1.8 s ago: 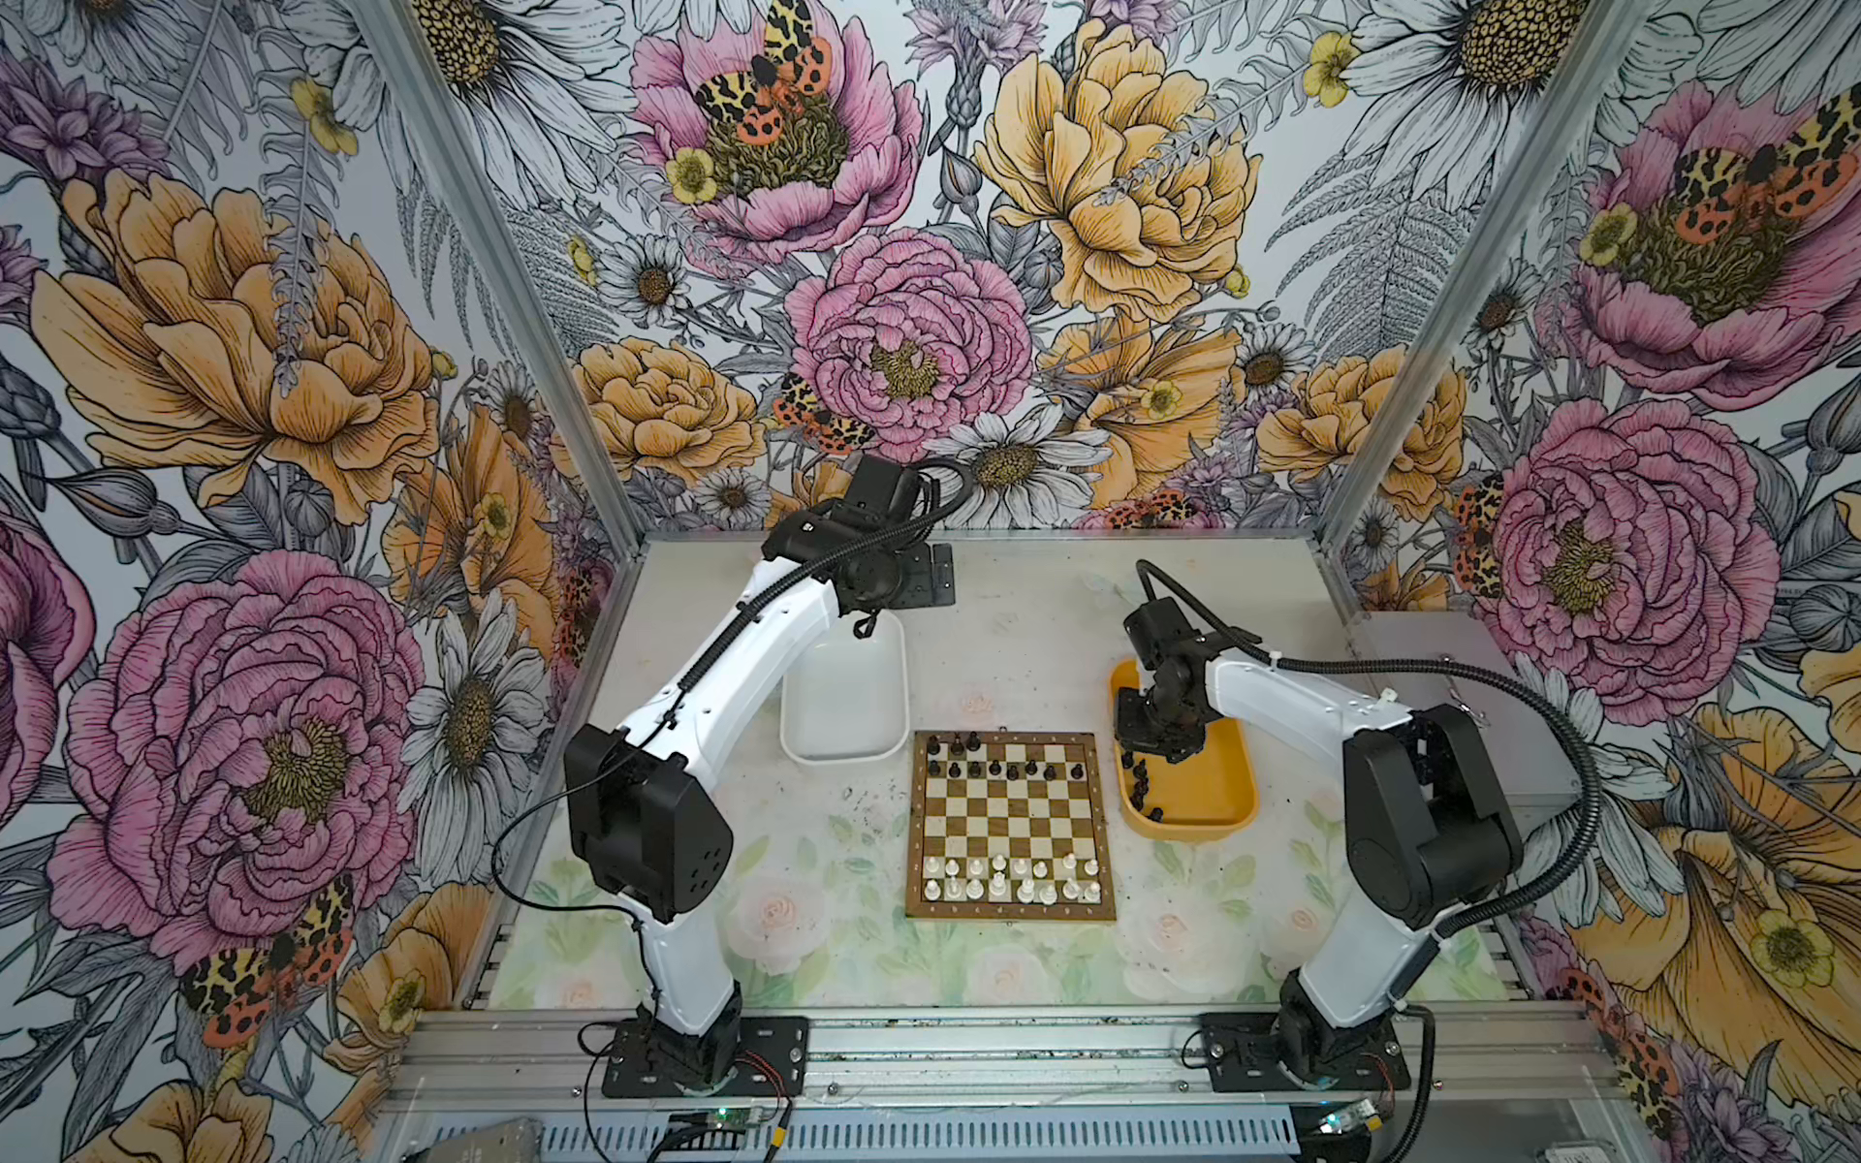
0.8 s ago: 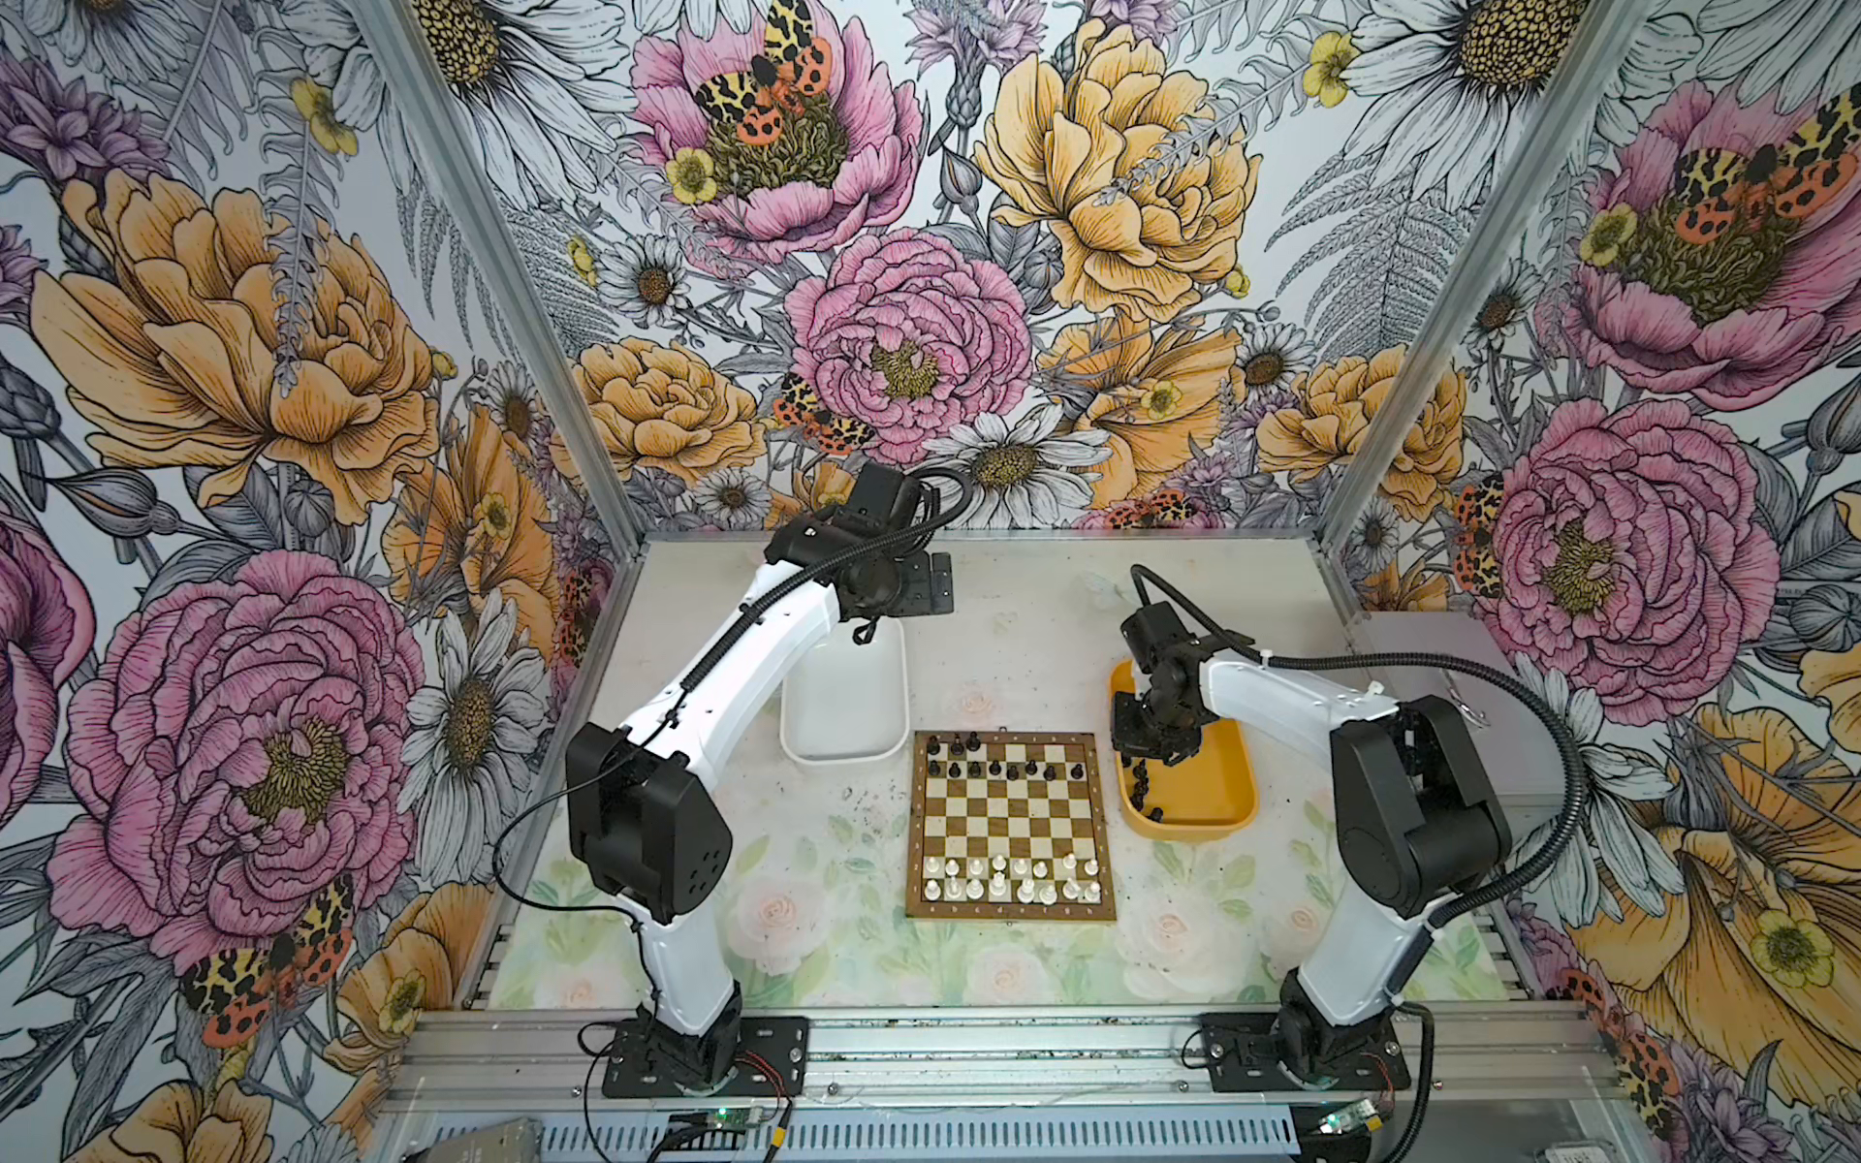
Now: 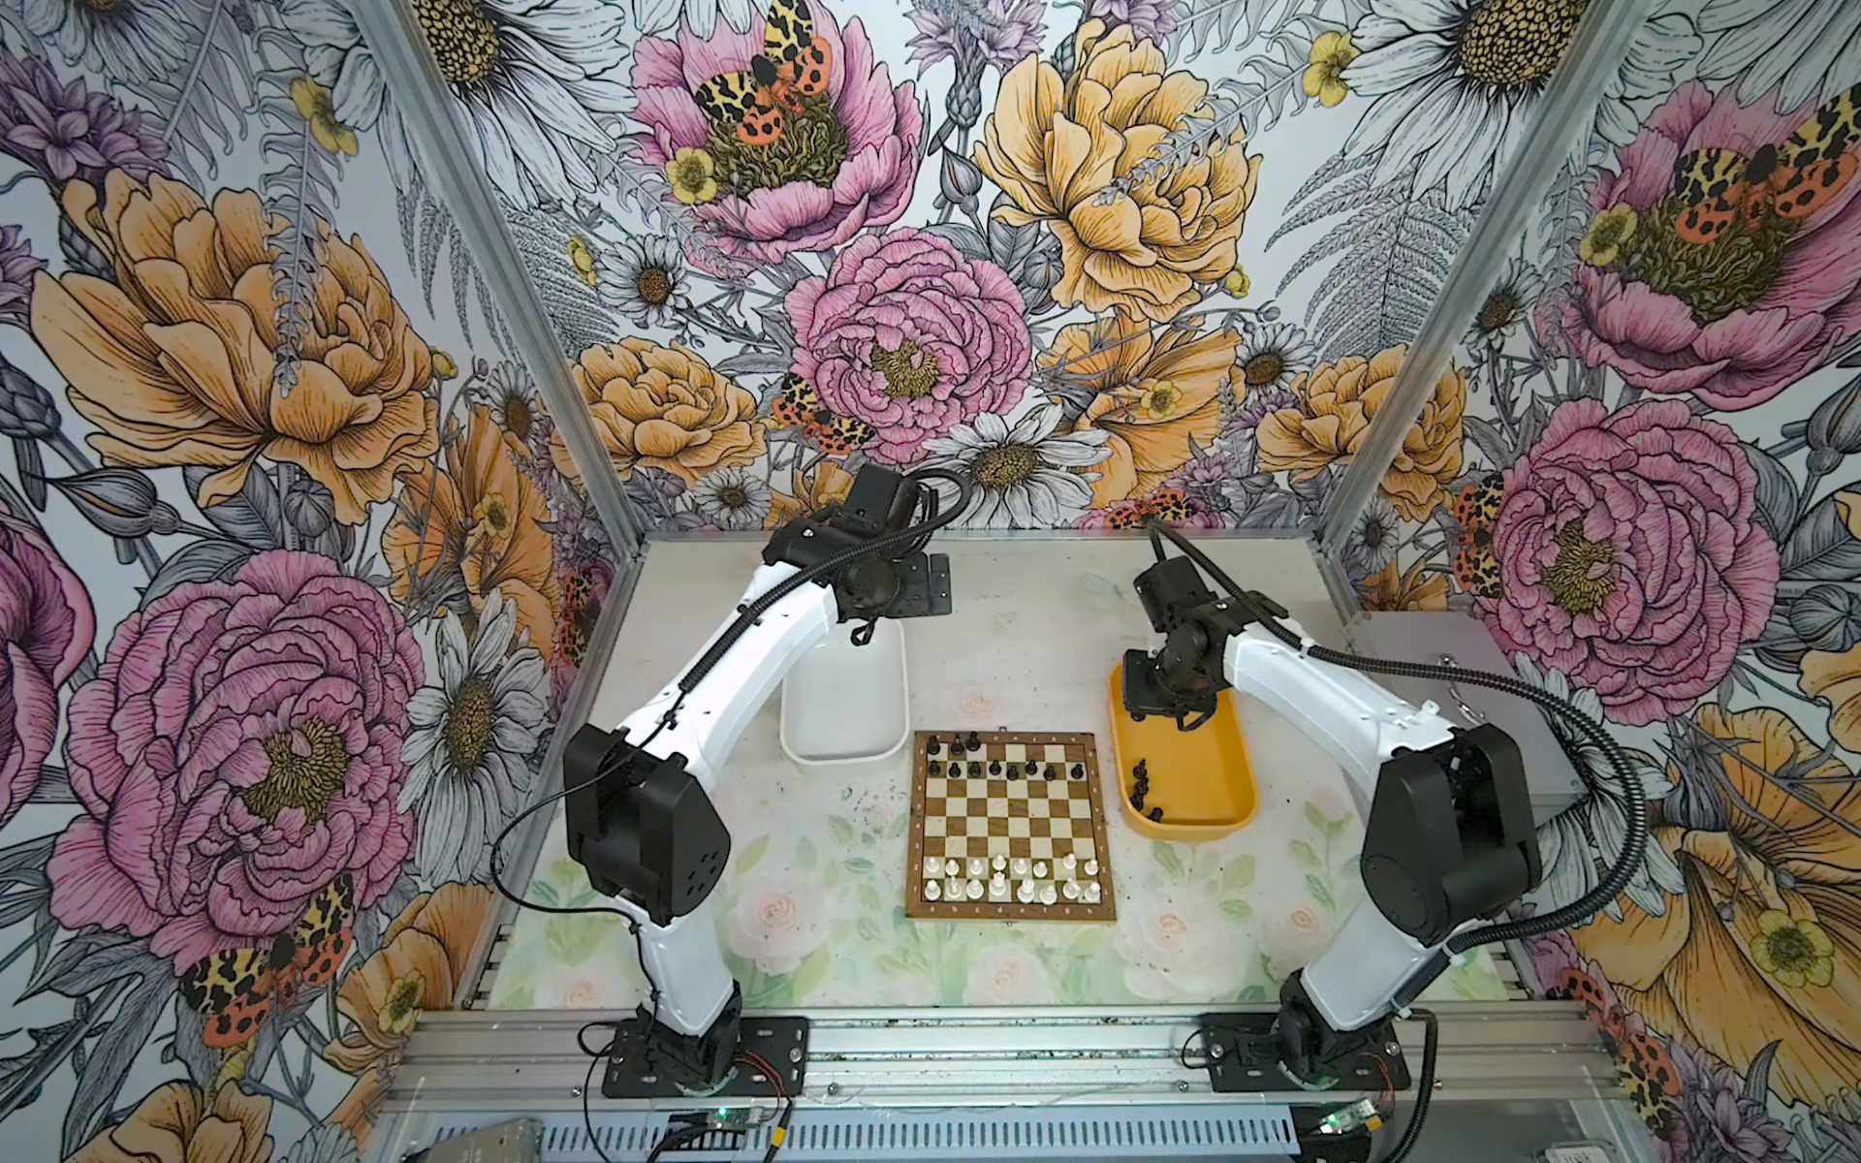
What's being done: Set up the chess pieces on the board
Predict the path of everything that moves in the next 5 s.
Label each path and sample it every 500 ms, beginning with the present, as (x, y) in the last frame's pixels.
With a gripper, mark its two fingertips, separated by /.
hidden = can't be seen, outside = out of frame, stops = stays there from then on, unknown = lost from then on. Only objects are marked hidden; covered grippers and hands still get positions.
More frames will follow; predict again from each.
black chess piece: (1140, 715) (1100, 705) (1080, 707) (1066, 723) (1050, 737) (1038, 745) stops
robot's left gripper: (865, 599)/(941, 593) (848, 603)/(925, 597) (822, 615)/(900, 607) (804, 623)/(883, 613) (785, 628)/(865, 617) (773, 635)/(853, 622) (757, 641)/(838, 625) stops
robot's right gripper: (1140, 704)/(1147, 705) (1100, 671)/(1107, 671) (1081, 696)/(1088, 695) (1065, 710)/(1072, 709) (1050, 725)/(1056, 724) (1040, 738)/(1046, 737) (1035, 739)/(1041, 738) (1035, 737)/(1041, 736) (1035, 736)/(1041, 735) (1030, 737)/(1049, 733) (1022, 729)/(1049, 723)

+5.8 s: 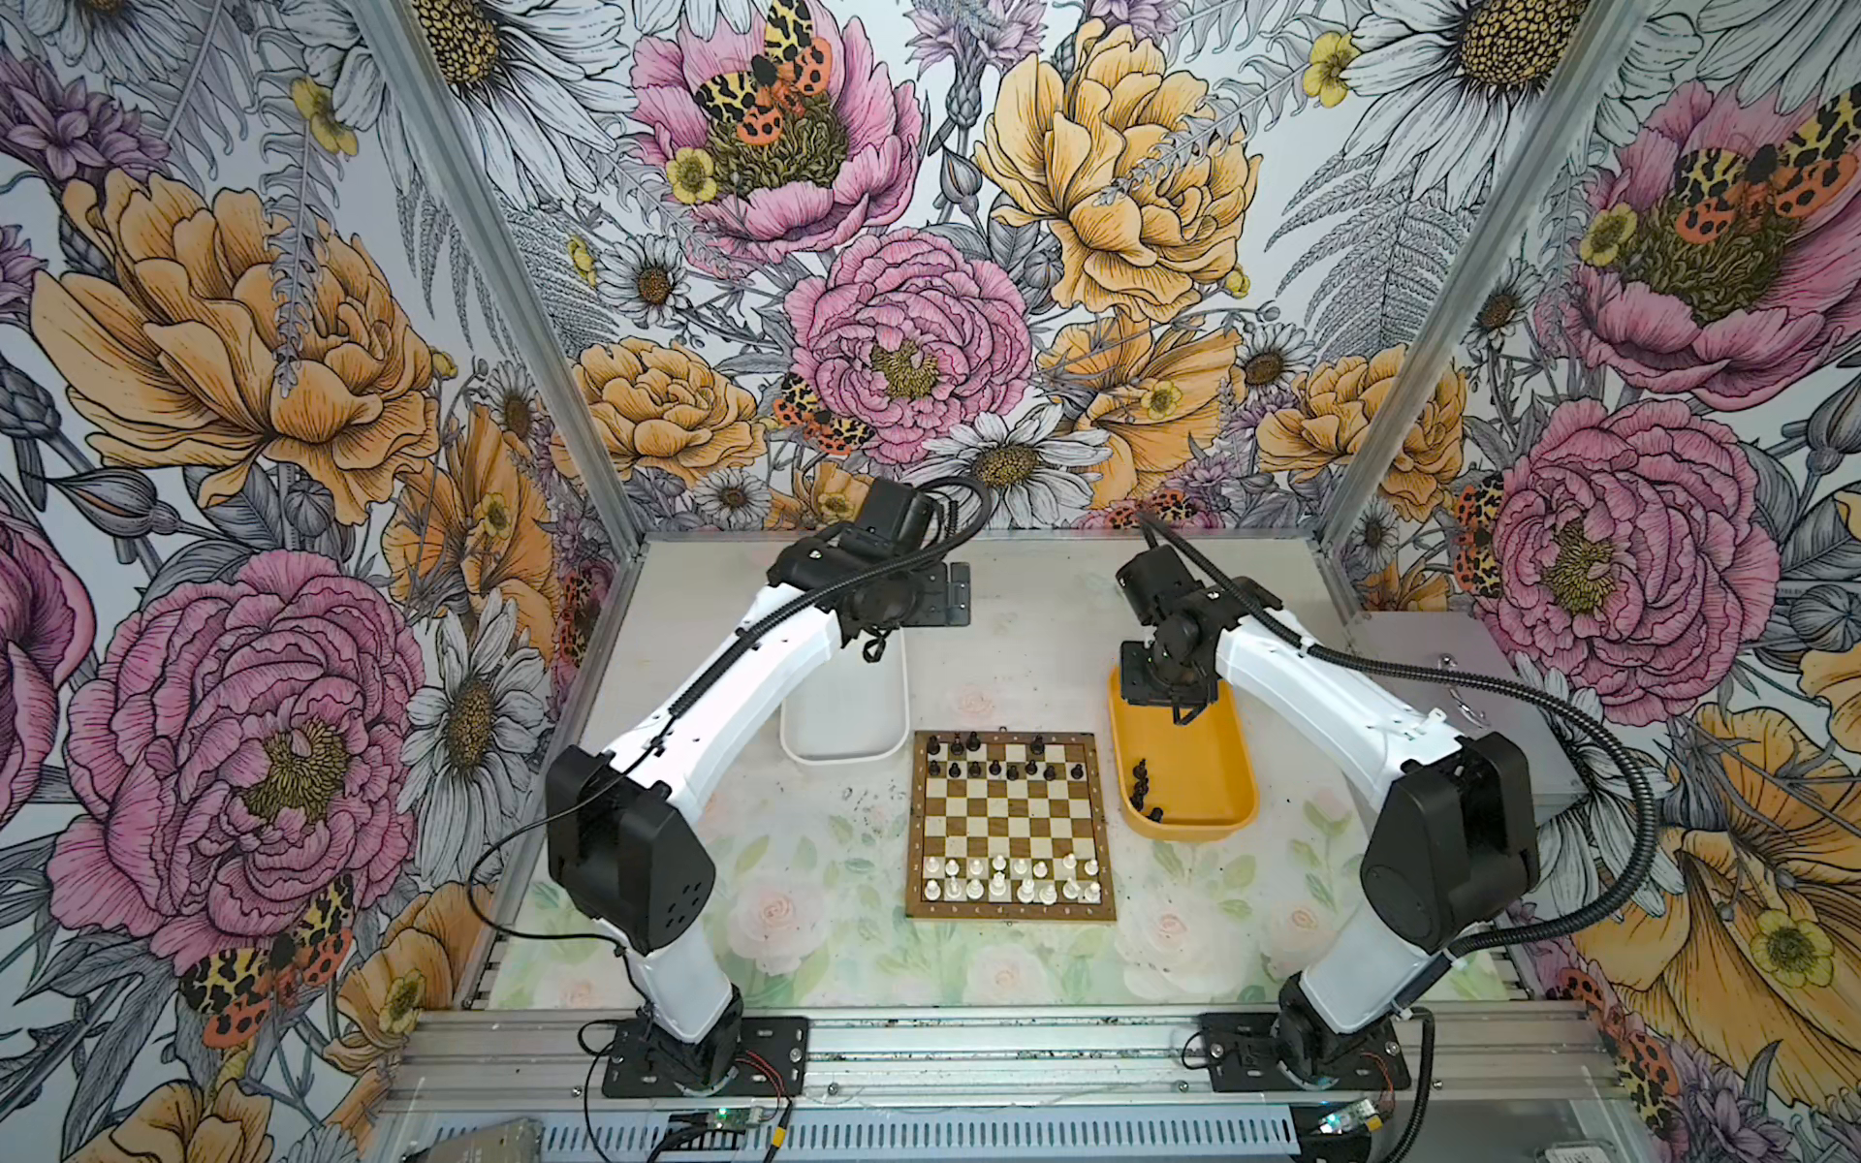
black chess piece: (1140, 768) (1140, 768) (1140, 768) (1140, 768) (1140, 768) (1140, 762) (1137, 723) (1114, 697) (1086, 720) (1071, 738) (1061, 745)
robot's left gripper: (885, 599)/(962, 597) (957, 632)/(1031, 637) (920, 612)/(995, 612) (903, 611)/(978, 608) (895, 613)/(971, 610) (890, 612)/(966, 608) (879, 615)/(955, 610) (858, 614)/(936, 608) (825, 627)/(903, 617) (806, 638)/(885, 626) (791, 640)/(871, 626)
robot's right gripper: (1137, 692)/(1166, 693) (1145, 743)/(1168, 745) (1141, 754)/(1159, 757) (1135, 757)/(1150, 760) (1139, 762)/(1147, 764) (1141, 762)/(1146, 763) (1143, 719)/(1149, 719) (1124, 673)/(1129, 673) (1080, 712)/(1085, 712) (1072, 732)/(1077, 732) (1062, 742)/(1067, 741)

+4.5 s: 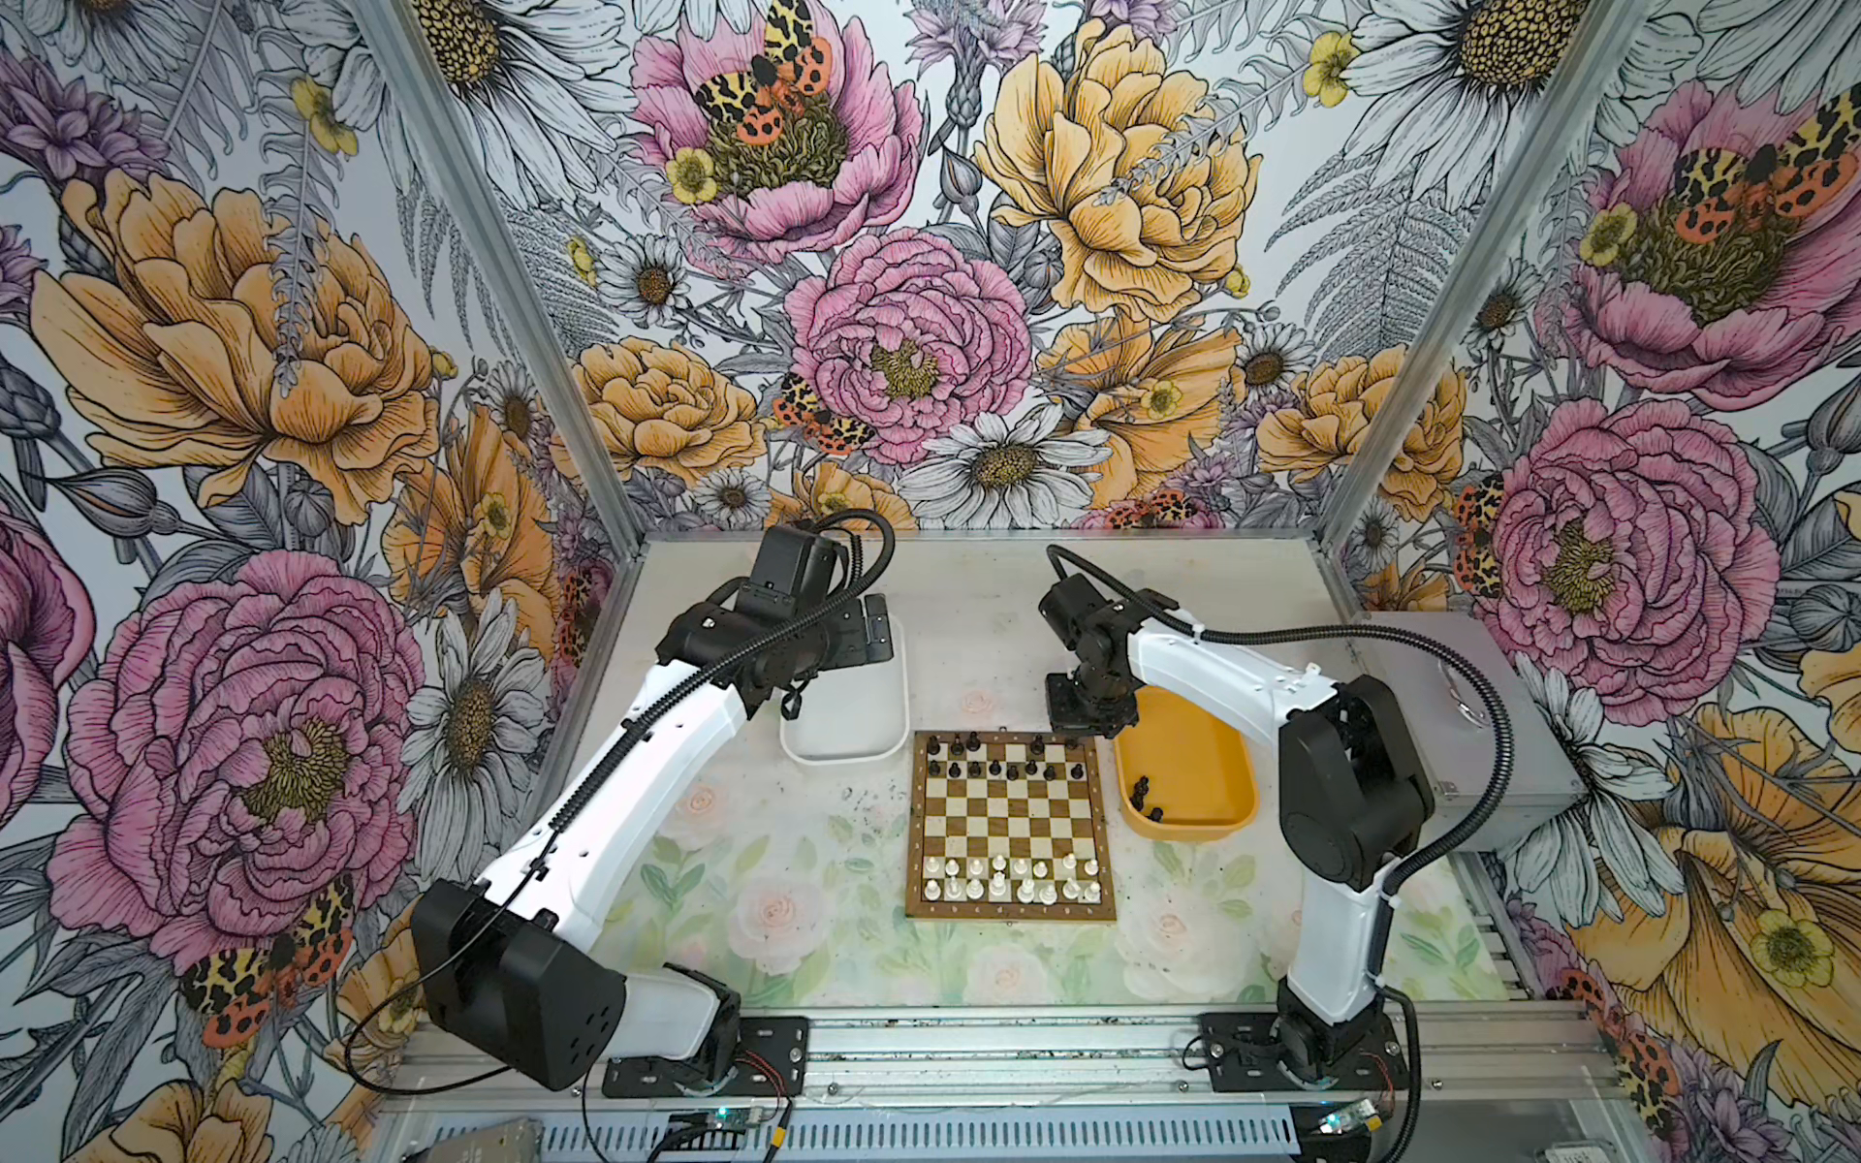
robot's left gripper: (805, 638)/(885, 626) (790, 640)/(870, 626) (780, 639)/(860, 623) (773, 640)/(853, 623) (767, 644)/(847, 626) (763, 643)/(843, 624) (796, 619)/(874, 603) (927, 618)/(1002, 617) stops
robot's right gripper: (1071, 733)/(1076, 733) (1062, 742)/(1067, 741) (1059, 745)/(1064, 744) (1056, 741)/(1061, 741) (1053, 741)/(1064, 740) (1046, 728)/(1068, 728) (1099, 673)/(1129, 676) (1156, 759)/(1181, 762) (1142, 757)/(1167, 761) (1138, 764)/(1159, 768) (1138, 774)/(1158, 777)

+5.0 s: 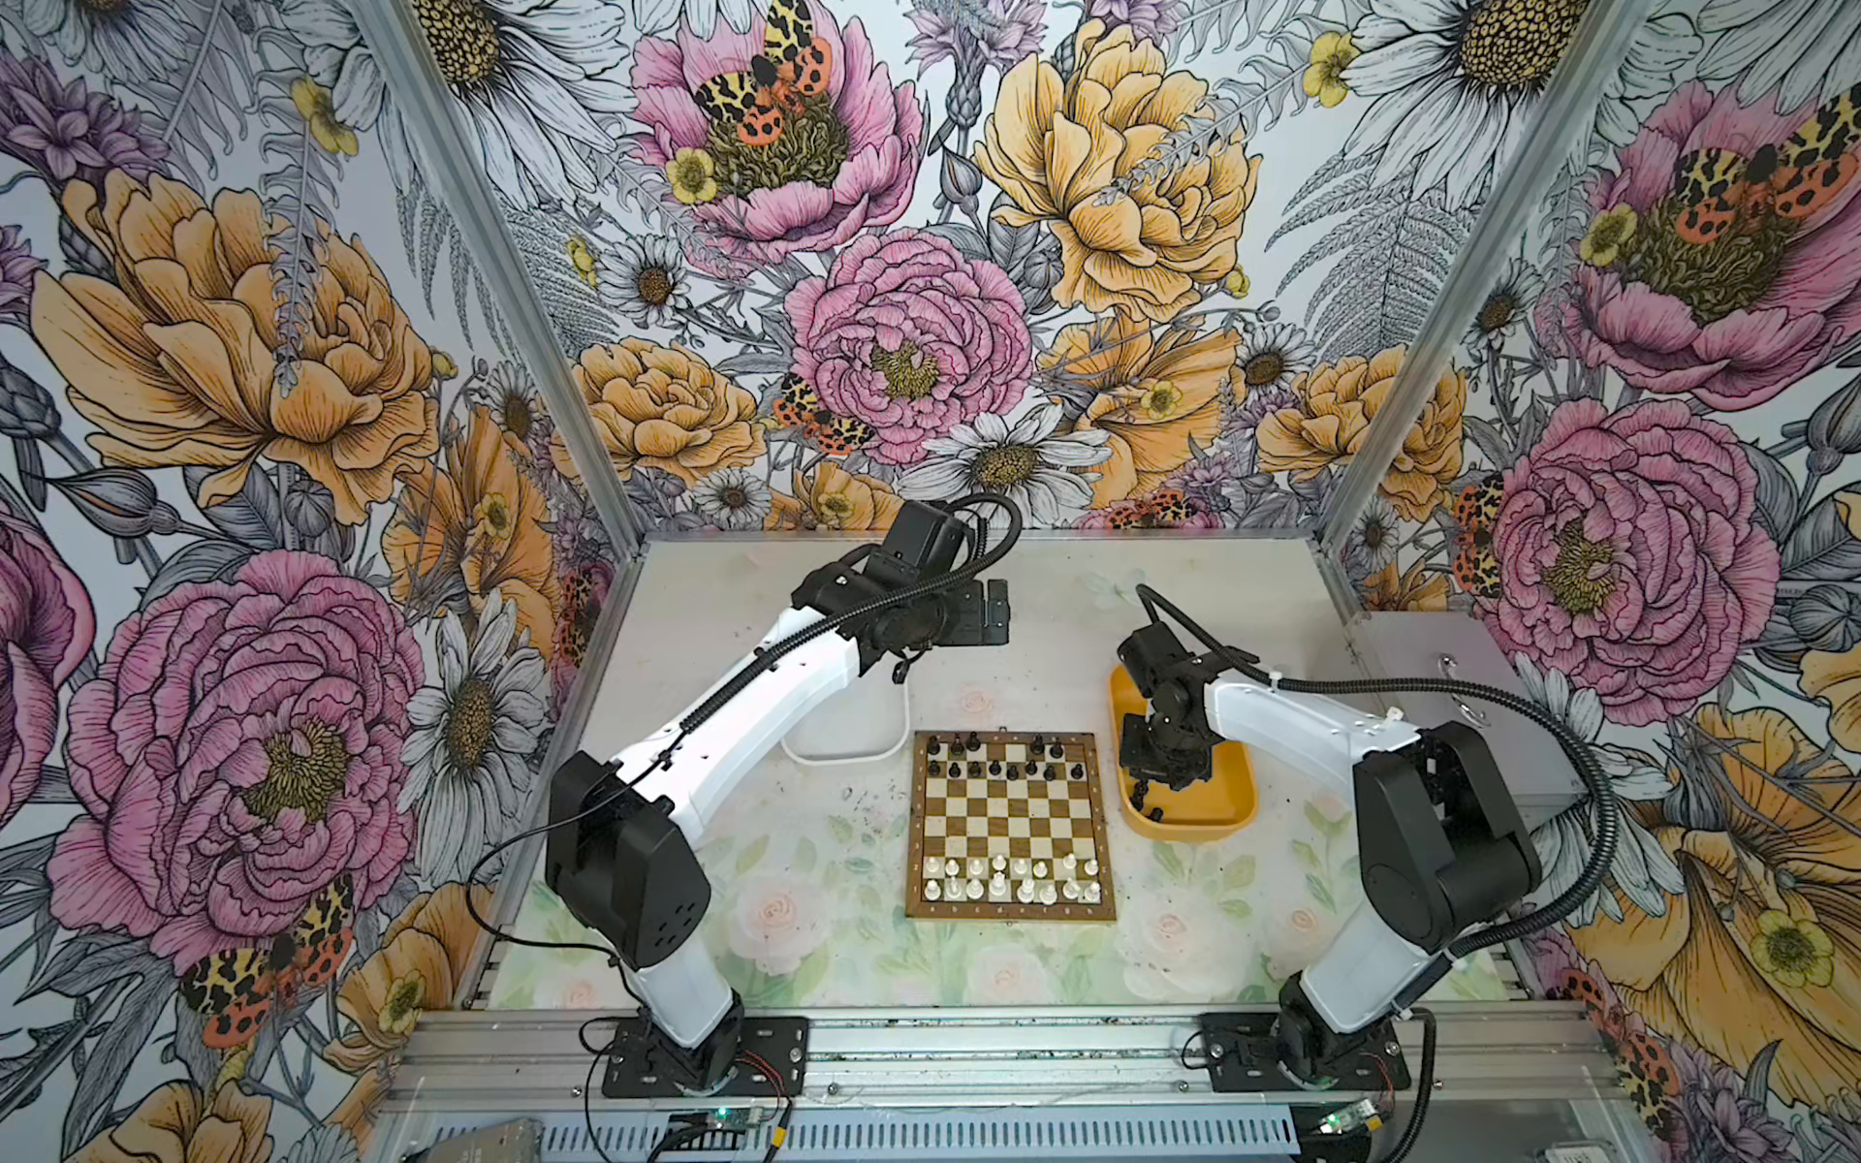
black chess piece: (1143, 785) (1143, 785) (1143, 785) (1144, 773) (1140, 742) (1124, 716) (1102, 720) (1088, 730) (1081, 740) stops
robot's left gripper: (931, 616)/(1007, 613) (926, 613)/(1002, 610) (924, 613)/(1000, 609) (924, 613)/(1000, 609) (915, 612)/(992, 608) (889, 618)/(967, 612) (855, 631)/(934, 622) (837, 635)/(916, 623) (821, 642)/(900, 626) stops
robot's right gripper: (1138, 773)/(1158, 776) (1138, 777)/(1155, 780) (1139, 780)/(1148, 782) (1142, 774)/(1150, 776) (1142, 726)/(1150, 727) (1129, 697)/(1137, 698) (1098, 707)/(1106, 708) (1087, 720)/(1095, 720) (1076, 731)/(1084, 731) stops

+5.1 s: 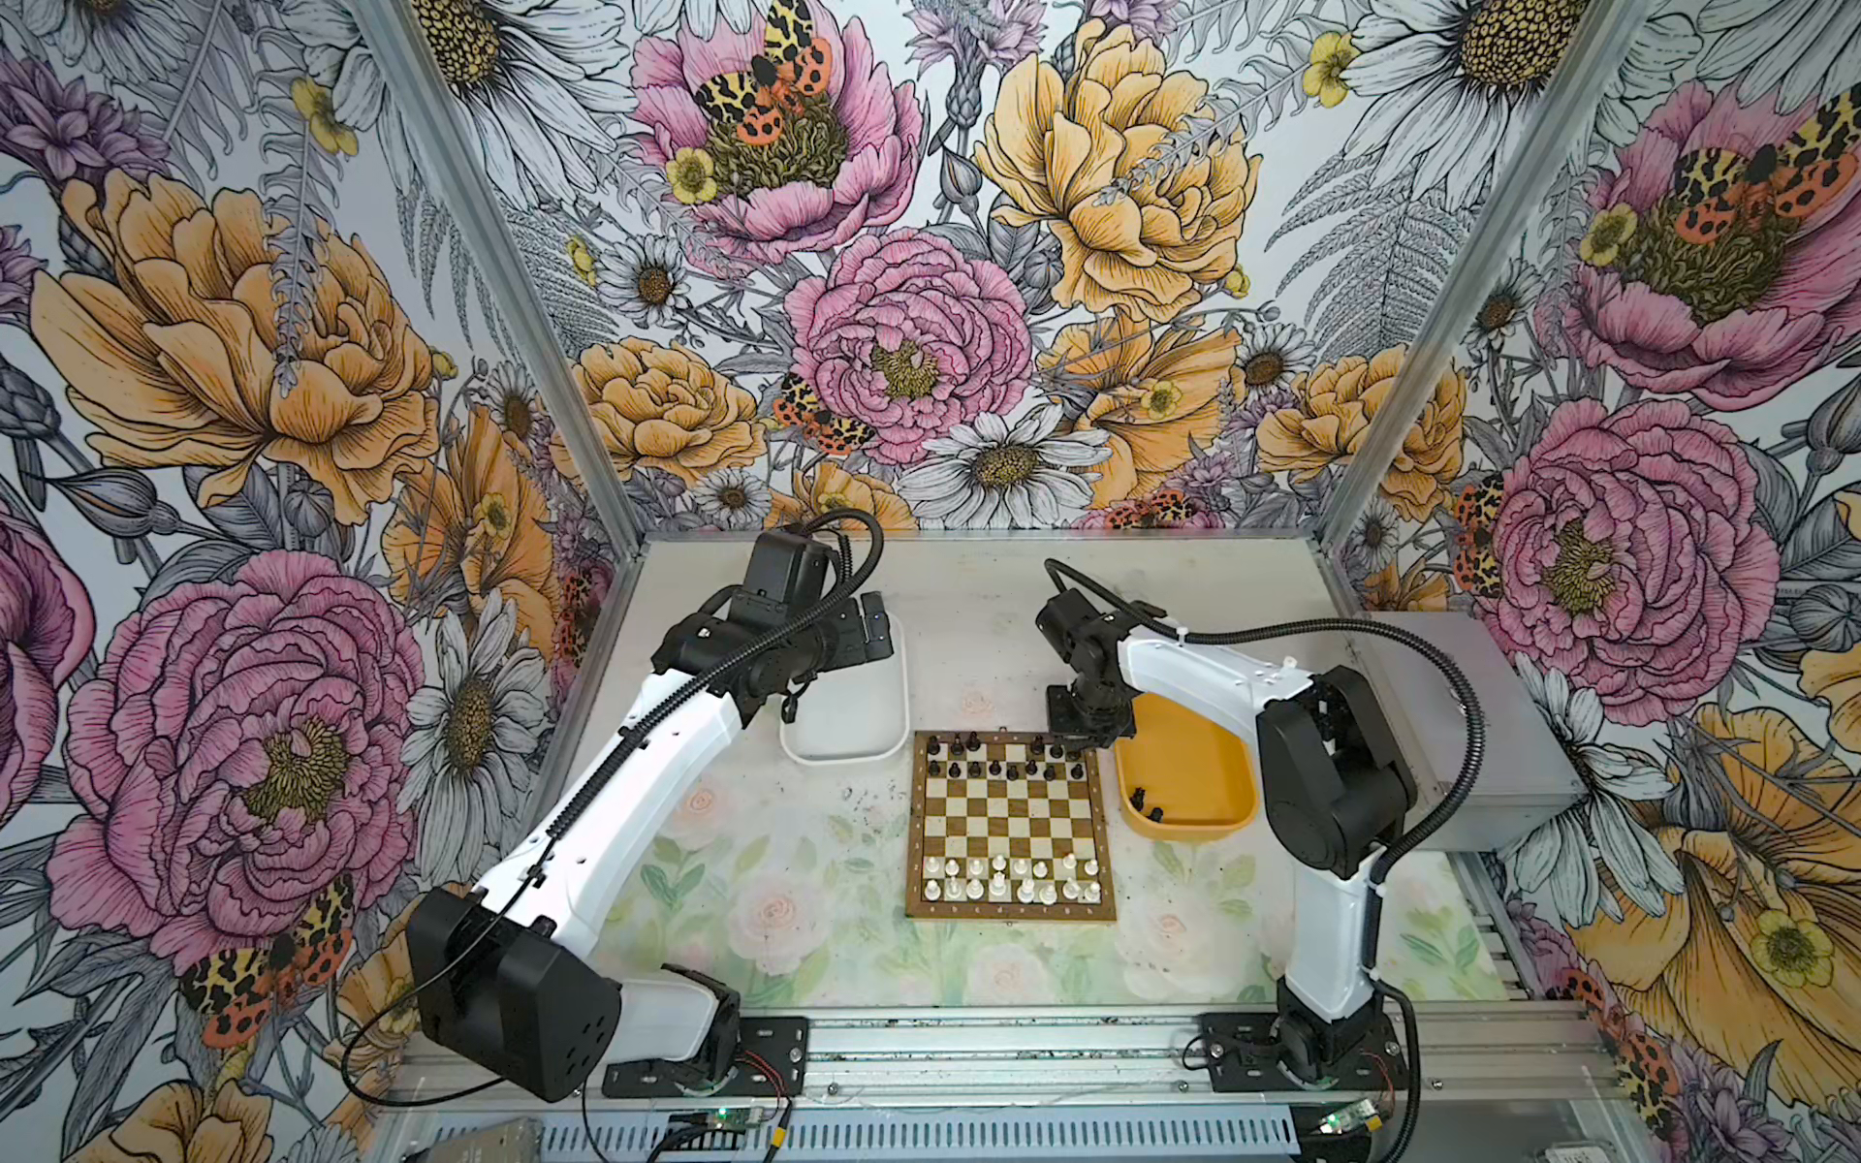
robot's left gripper: (809, 640)/(886, 623) (810, 640)/(886, 623) (810, 639)/(887, 622) (895, 618)/(972, 611) (967, 638)/(1043, 646) (952, 629)/(1030, 638) (939, 629)/(1019, 637) (934, 627)/(1014, 634) stops
robot's right gripper: (1072, 745)/(1079, 745) (1067, 745)/(1086, 745) (1067, 733)/(1094, 733) (1111, 685)/(1138, 687) (1163, 756)/(1191, 760) (1151, 775)/(1177, 779) (1131, 777)/(1157, 781) (1131, 784)/(1151, 787) stops

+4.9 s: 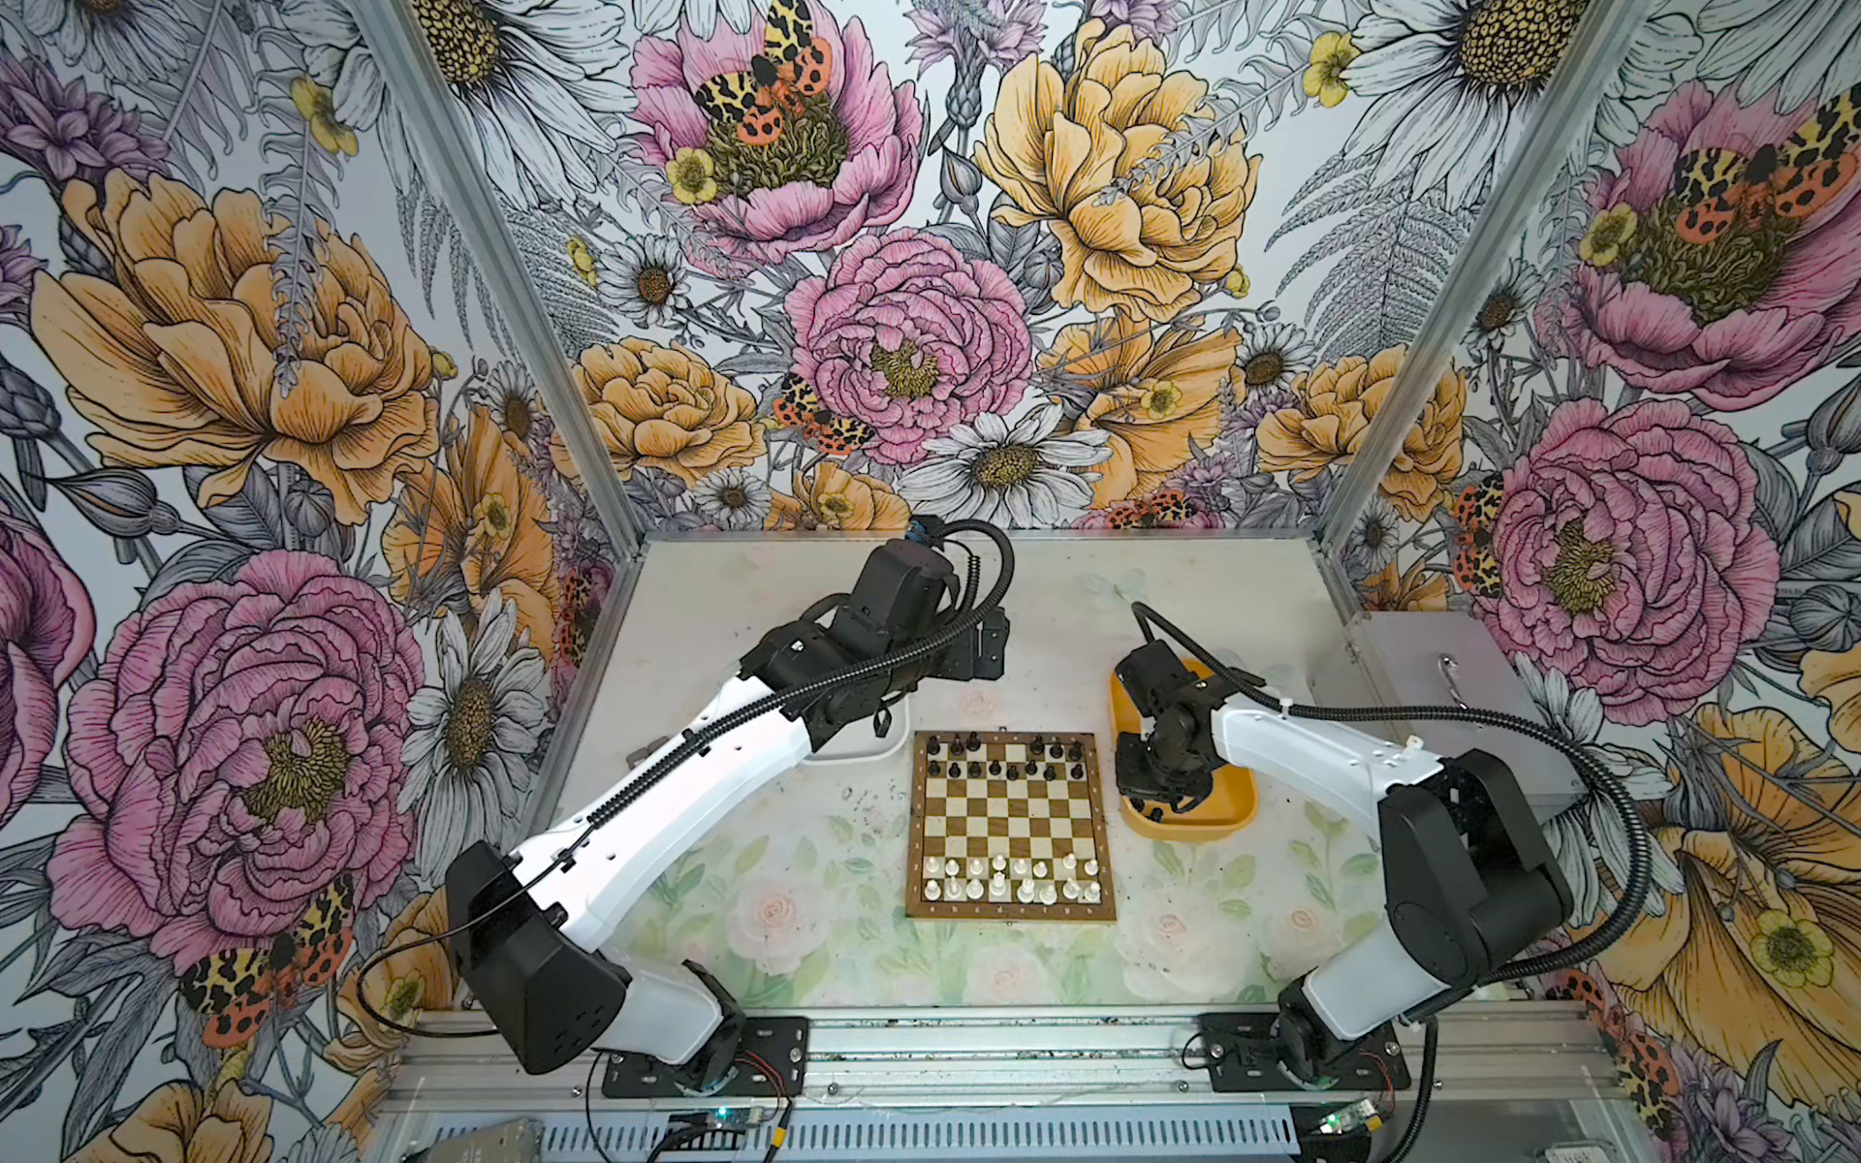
black chess piece: (1137, 800) (1134, 756) (1117, 698) (1050, 705) (1022, 713) (1009, 728) (1004, 739) stops
robot's left gripper: (925, 621)/(1006, 628) (907, 627)/(989, 631) (854, 635)/(936, 631) (801, 659)/(881, 646) (775, 683)/(854, 665) (768, 686)/(847, 666) stops
robot's right gripper: (1135, 791)/(1143, 793) (1132, 743)/(1140, 744) (1116, 685)/(1124, 685) (1047, 693)/(1055, 693) (1020, 701)/(1028, 700) (1002, 717)/(1010, 716) (1001, 727)/(1008, 726) (996, 735)/(1003, 734) stops

